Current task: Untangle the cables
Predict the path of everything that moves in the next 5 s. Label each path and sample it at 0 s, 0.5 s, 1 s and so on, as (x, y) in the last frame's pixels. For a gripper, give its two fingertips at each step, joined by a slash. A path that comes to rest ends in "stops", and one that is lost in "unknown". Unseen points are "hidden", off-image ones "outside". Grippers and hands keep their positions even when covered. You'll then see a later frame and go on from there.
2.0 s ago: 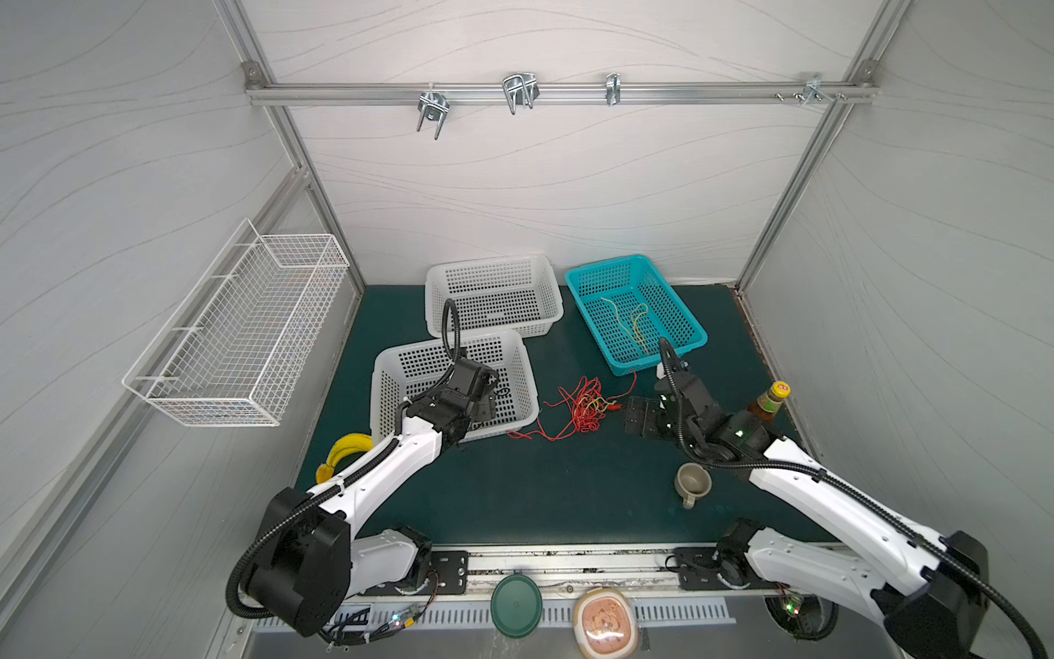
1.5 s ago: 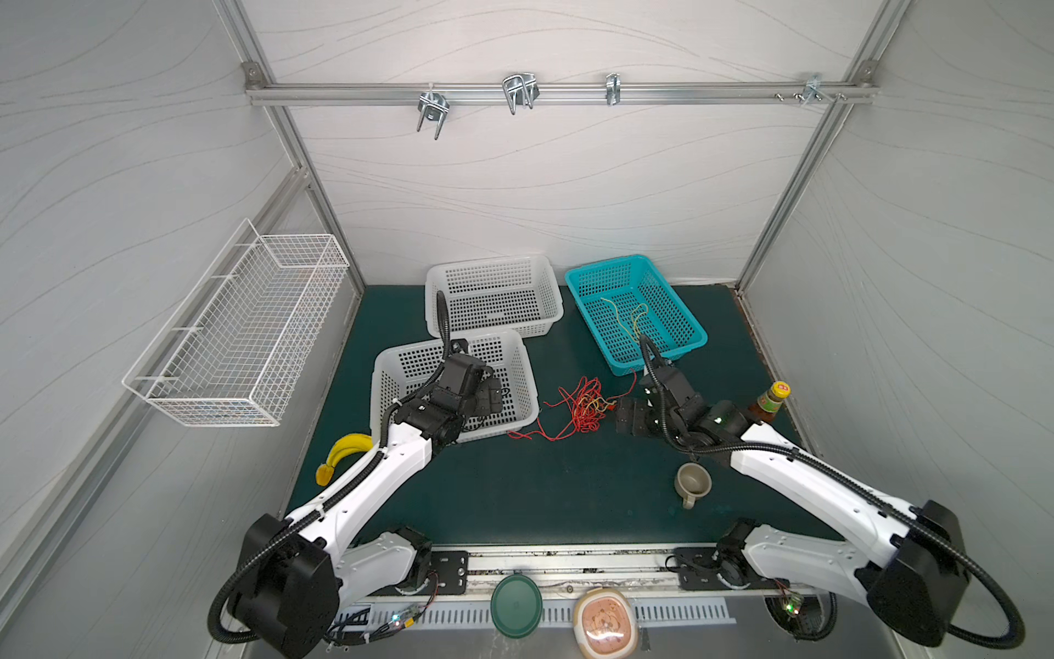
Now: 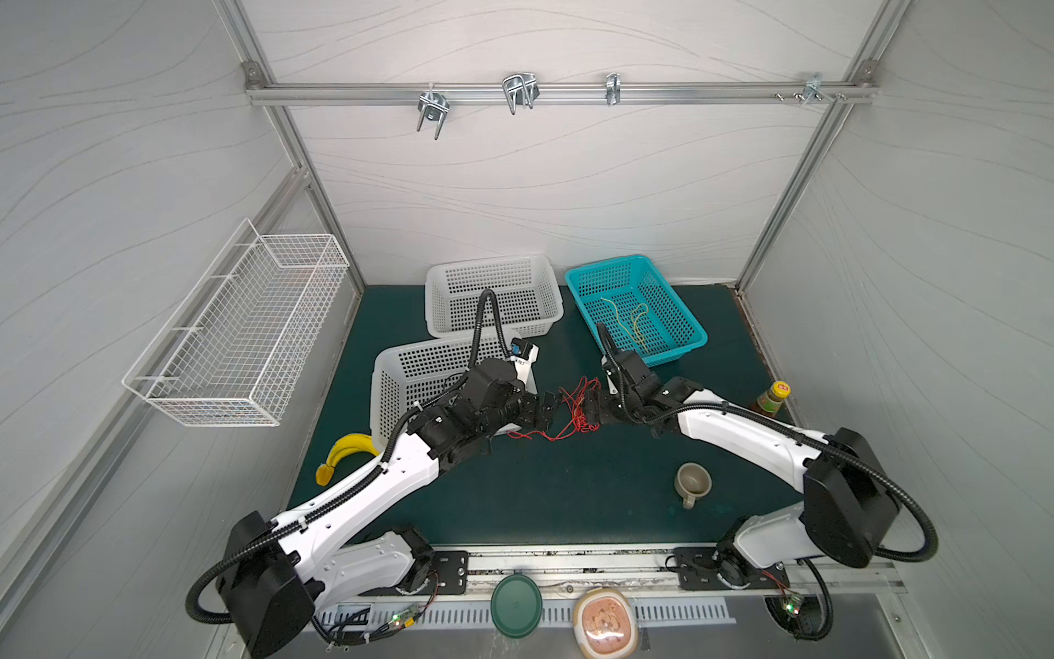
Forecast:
red cable with alligator clip: (573, 409) (571, 409) (576, 409) (598, 409) (611, 405) stops
red cable: (585, 404) (581, 405) (585, 404) (608, 404) (621, 400) (626, 399) (626, 399) (627, 408) (631, 415) (638, 417) (641, 420)
red cable: (562, 418) (560, 420) (565, 420) (593, 417) (606, 414) (609, 412) (608, 412) (616, 419) (625, 425) (634, 427) (640, 429)
yellow cable: (595, 404) hidden hidden (618, 387) (634, 384) (641, 379) (641, 379) (648, 397) (656, 412) (662, 420) (659, 423)
left gripper: (555, 397)/(552, 422) (563, 407)/(558, 430) (578, 407)/(571, 430) (581, 414)/(575, 428) (595, 405)/(588, 423) (598, 410)/(590, 428) (599, 409)/(591, 423) (592, 409)/(585, 422) (584, 408)/(578, 421) (574, 407)/(568, 419) (571, 403)/(564, 415)
right gripper: (588, 399)/(588, 423) (585, 400)/(588, 417) (590, 402)/(591, 415) (626, 395)/(626, 407) (637, 395)/(637, 407) (647, 395)/(647, 407) (647, 395)/(647, 407) (654, 409)/(654, 420) (661, 418)/(661, 430) stops

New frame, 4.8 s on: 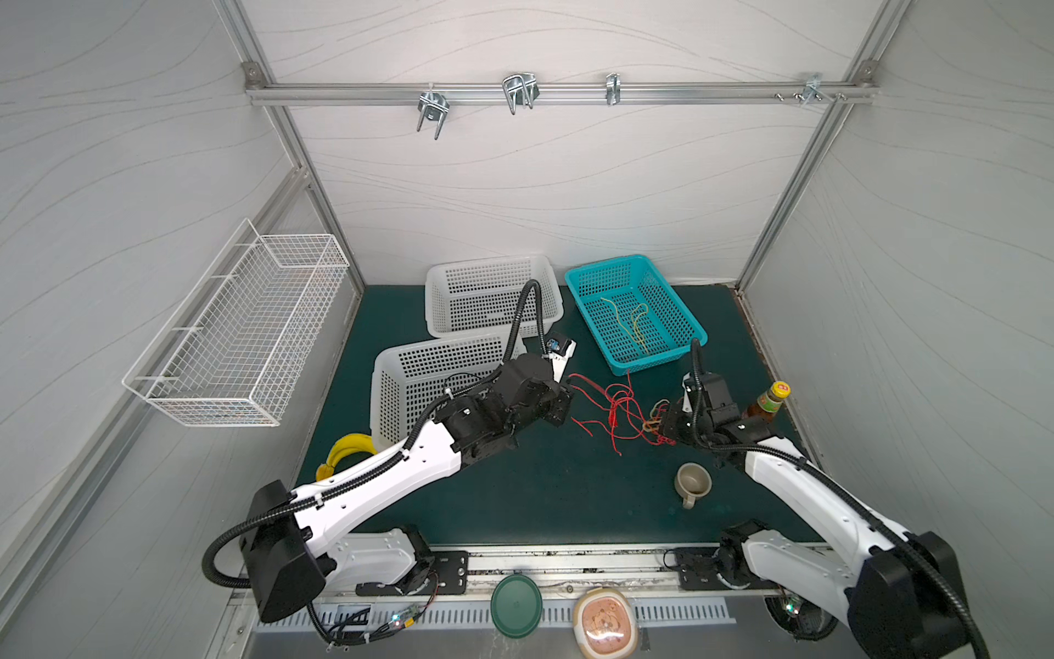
red cable with alligator clip: (613, 409) (608, 400) (608, 400) (615, 385) (601, 364) (554, 357) (561, 345) (588, 310) (578, 245) (515, 231) (498, 268)
red cable: (636, 427) (646, 432) (646, 432) (643, 433) (650, 432) stops
left gripper: (568, 409)/(562, 420) (575, 395)/(568, 407) (576, 395)/(570, 407) (578, 386)/(572, 395) (550, 380)/(545, 388) (517, 381)/(512, 389) (521, 367)/(516, 376) (560, 324)/(555, 331) (554, 247)/(549, 252) (506, 223)/(502, 226) (498, 258)/(490, 264)
right gripper: (660, 422)/(662, 433) (667, 409)/(667, 428) (660, 394)/(652, 420) (646, 407)/(644, 427) (650, 412)/(650, 429) (656, 409)/(655, 427) (650, 394)/(646, 419) (641, 377)/(637, 406) (631, 373)/(628, 401) (623, 360)/(621, 388) (618, 343)/(615, 371)

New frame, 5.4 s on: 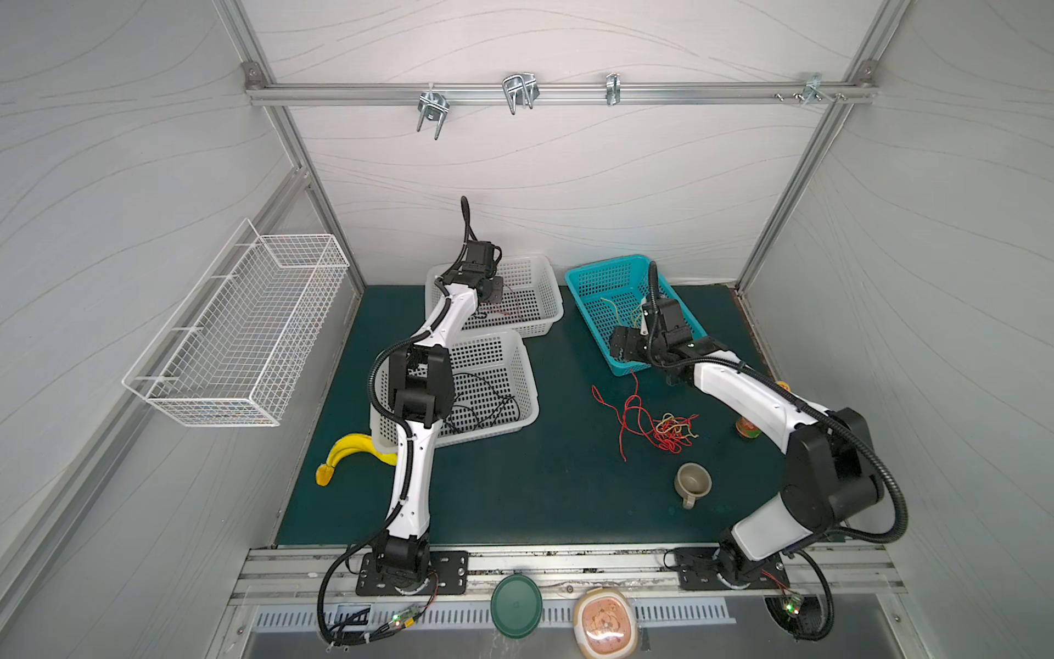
red cable: (651, 420) (651, 420) (651, 420) (650, 420) (646, 418) (646, 419) (636, 421) (627, 424) (627, 428) (627, 430) (634, 423)
red cable: (654, 430) (654, 430) (654, 430) (651, 429) (643, 427) (644, 427) (632, 428) stops
yellow cable: (674, 428) (674, 428) (674, 428) (671, 428) (662, 426) (663, 423) (651, 425) (636, 431) stops
left gripper: (501, 295)/(489, 303) (507, 292)/(501, 306) (558, 287)/(550, 306) (617, 342)/(605, 364) (613, 370)/(601, 393) (607, 379)/(592, 402) (605, 379)/(590, 402) (604, 378)/(591, 401) (609, 377)/(597, 399) (619, 373)/(610, 395) (618, 365)/(610, 387)
right gripper: (614, 329)/(611, 356) (644, 338)/(639, 364) (672, 371)/(662, 399) (662, 395)/(654, 421) (644, 385)/(639, 411) (629, 378)/(628, 402) (616, 385)/(617, 407) (618, 381)/(618, 405) (627, 380)/(627, 404) (627, 388)/(629, 409) (635, 381)/(637, 398)

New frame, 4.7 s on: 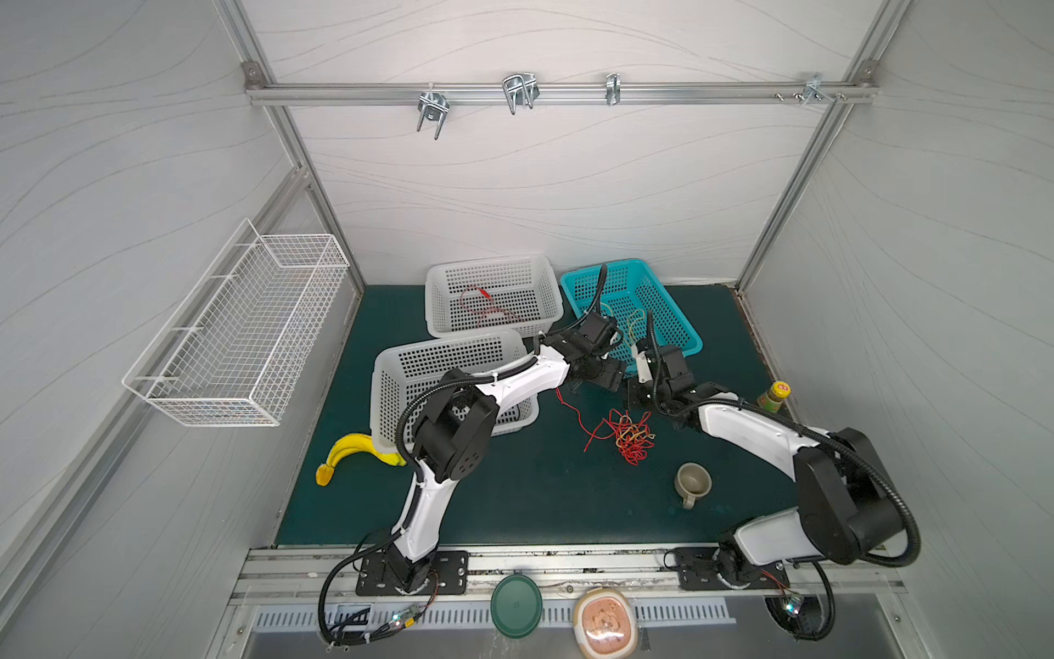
red cable: (627, 430) (638, 419) (646, 382) (647, 369) (646, 366) (645, 366) (647, 369) (646, 366) (641, 357) (639, 349) (636, 344)
red cable: (621, 433) (627, 430) (634, 417) (650, 421) (655, 423) (652, 423) (640, 417) (624, 407) (621, 407) stops
yellow cable: (634, 435) (642, 433) (643, 420) (654, 429) (657, 433) (651, 430) (636, 421) (612, 403) stops
left gripper: (624, 371)/(616, 392) (614, 361)/(607, 384) (613, 353)/(604, 375) (636, 363)/(622, 383) (634, 367)/(623, 383) (630, 367)/(622, 380) (629, 363)/(622, 374) (627, 352)/(621, 362) (627, 346)/(621, 357) (624, 343)/(618, 354) (609, 343)/(602, 352)
right gripper: (627, 389)/(629, 409) (640, 376)/(641, 391) (651, 354)/(651, 365) (652, 341)/(652, 352) (653, 334)/(653, 346) (656, 334)/(657, 348) (656, 355)/(659, 379) (644, 393)/(645, 417) (629, 396)/(631, 418) (620, 400)/(623, 418) (627, 408)/(630, 422)

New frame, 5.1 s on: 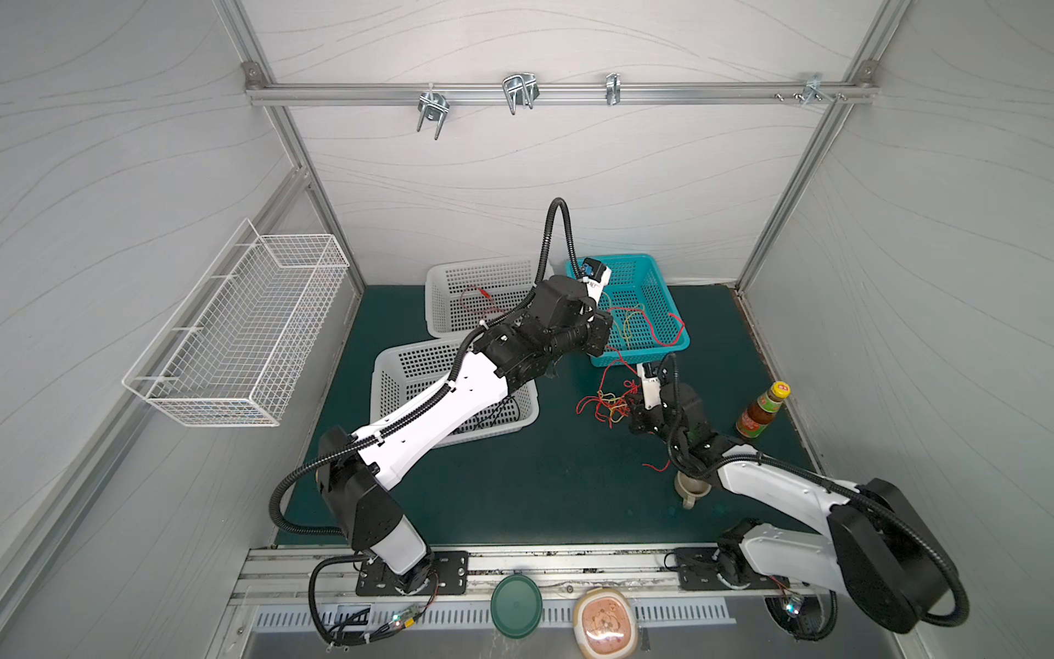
red cable: (634, 343) (611, 334) (586, 321) (550, 308) (542, 305) (524, 301) (497, 288) (491, 279) (522, 277) (537, 247) (528, 241)
yellow cable: (613, 407) (616, 409) (616, 400) (609, 395) (608, 390) (606, 389) (620, 376) (631, 377) stops
left gripper: (604, 343)/(598, 351) (580, 329)/(573, 336) (548, 321)/(542, 328) (511, 316)/(504, 323) (501, 315)/(494, 321) (487, 306)/(481, 313) (469, 308)/(462, 314) (479, 305)/(472, 312) (511, 293)/(504, 300) (528, 255)/(522, 262) (516, 249)/(510, 256)
right gripper: (629, 410)/(632, 423) (634, 412)/(636, 423) (631, 404)/(632, 415) (626, 395)/(627, 407) (622, 389)/(624, 400) (622, 394)/(624, 405) (630, 393)/(632, 406) (626, 382)/(627, 399) (622, 367)/(622, 392) (621, 371)/(621, 401) (618, 374)/(618, 406)

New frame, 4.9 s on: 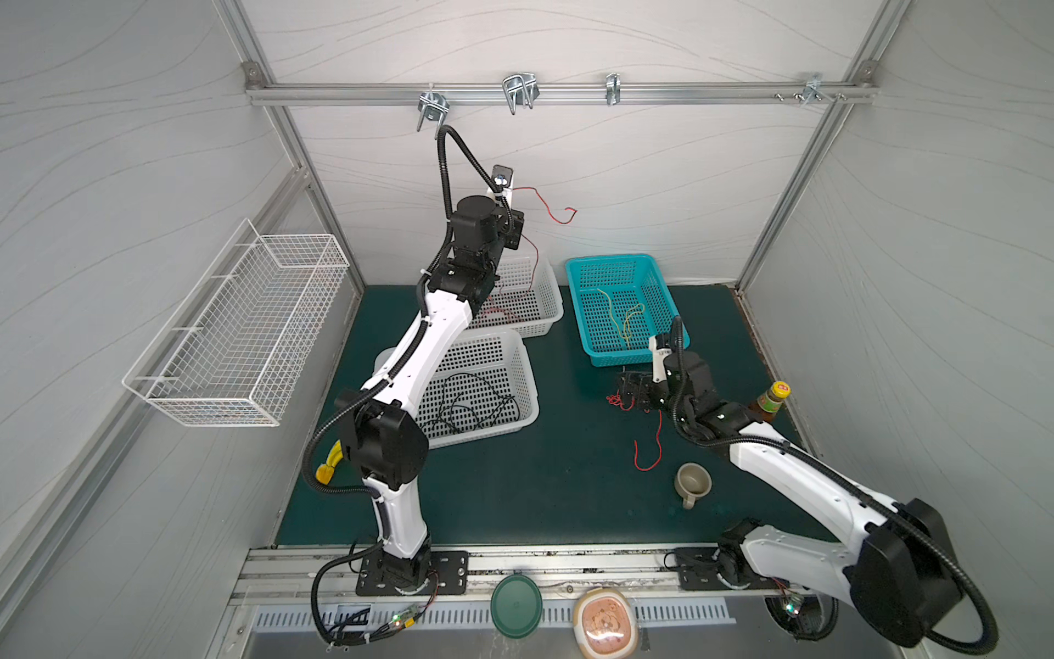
red cable: (532, 232) (510, 277) (506, 302) (503, 311) (496, 313) (497, 314) (498, 315) (501, 315) (503, 314) (509, 311) (515, 306)
left gripper: (520, 241)/(514, 247) (500, 283)/(493, 289) (494, 313)/(486, 318) (494, 313)/(486, 318) (489, 300)/(482, 313) (491, 292)/(486, 311) (494, 299)/(489, 319) (497, 298)/(492, 317) (499, 298)/(494, 317) (502, 306)/(496, 326) (501, 307)/(494, 328)
right gripper: (619, 374)/(619, 405) (615, 374)/(615, 407) (610, 371)/(608, 402) (609, 371)/(608, 403) (615, 373)/(615, 406) (603, 369)/(603, 400) (559, 336)/(560, 361) (524, 320)/(527, 342) (501, 311)/(506, 330) (507, 308)/(511, 324) (519, 297)/(522, 312)

